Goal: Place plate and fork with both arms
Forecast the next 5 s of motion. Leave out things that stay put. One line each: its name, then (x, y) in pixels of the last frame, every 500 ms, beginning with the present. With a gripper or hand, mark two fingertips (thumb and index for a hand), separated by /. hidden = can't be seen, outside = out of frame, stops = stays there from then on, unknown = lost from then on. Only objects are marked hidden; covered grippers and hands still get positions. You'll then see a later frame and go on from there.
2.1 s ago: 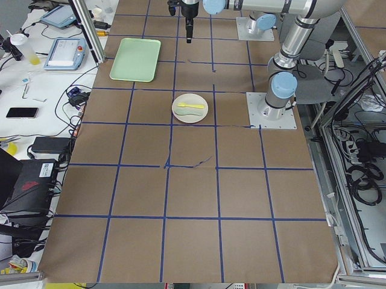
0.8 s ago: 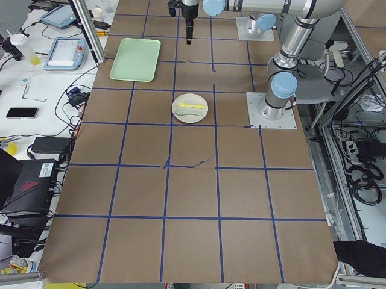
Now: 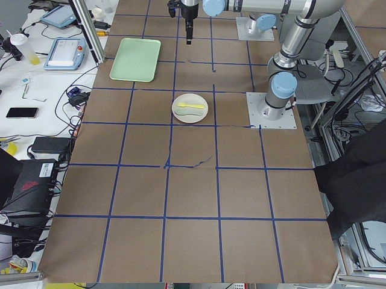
robot's left gripper: (189, 45)/(188, 34) (188, 44)/(187, 33) (188, 46)/(187, 35) (183, 80)/(183, 68) (186, 117)/(186, 104) (189, 125)/(189, 115) (189, 124)/(189, 118) (189, 121)/(189, 121) (186, 117)/(186, 116) (176, 107)/(176, 107) (164, 88)/(164, 87)

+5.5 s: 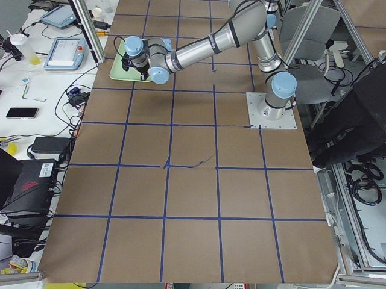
robot's left gripper: (148, 77)/(148, 76) (136, 70)/(136, 70) (134, 68)/(134, 68) (136, 69)/(136, 68) (136, 70)/(136, 65) (141, 73)/(141, 60) (163, 65)/(163, 53) (185, 45)/(185, 33) (191, 45)/(191, 33) stops
robot's right gripper: outside outside outside outside outside outside outside outside outside (175, 7)/outside (149, 31)/(149, 22)

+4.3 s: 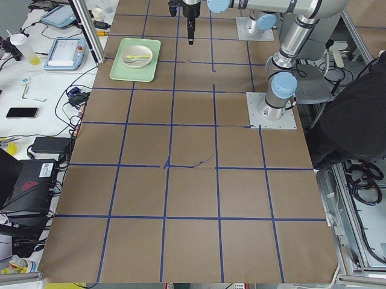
yellow plastic fork: (138, 57) (138, 57) (138, 57) (138, 57) (138, 57) (137, 56) (137, 56) (137, 55) (139, 50) (141, 44) (143, 41)
robot's right gripper: outside (161, 21)/(161, 12) (141, 41)/(142, 32) (140, 54)/(141, 46) (142, 57)/(143, 51) (143, 59)/(144, 54) (144, 59)/(144, 57) (144, 59)/(144, 56) (142, 49)/(142, 47) (146, 41)/(147, 39) (149, 45)/(149, 43)

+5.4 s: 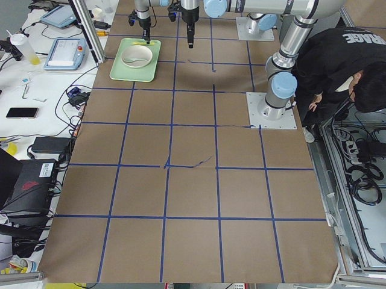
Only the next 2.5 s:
hand on the left: (321, 99)/(317, 103) (323, 122)/(321, 128) (324, 134)/(324, 140) outside outside outside
robot's right gripper: (148, 45)/(149, 42) (150, 35)/(151, 27) (168, 3)/outside outside outside outside

